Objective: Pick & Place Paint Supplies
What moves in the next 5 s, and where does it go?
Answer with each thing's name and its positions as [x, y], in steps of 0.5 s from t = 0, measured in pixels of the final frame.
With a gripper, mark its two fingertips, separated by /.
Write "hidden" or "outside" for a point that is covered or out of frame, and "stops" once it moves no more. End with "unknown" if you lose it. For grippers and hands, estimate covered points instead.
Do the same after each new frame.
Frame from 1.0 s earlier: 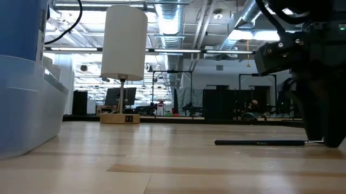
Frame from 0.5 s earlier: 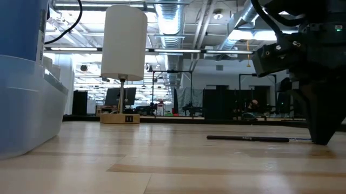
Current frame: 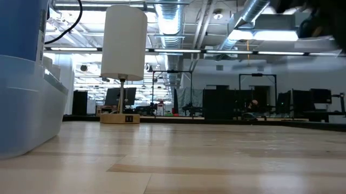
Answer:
robot's right gripper: outside outside outside outside outside outside outside outside [292, 10]/[292, 10] [310, 5]/[310, 5] [299, 33]/[299, 33]

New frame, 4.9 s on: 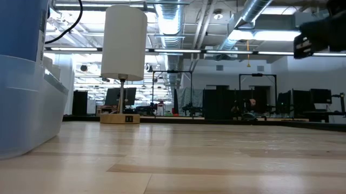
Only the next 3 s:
robot's right gripper: [301, 31]/[301, 31] [292, 37]/[292, 37] stops

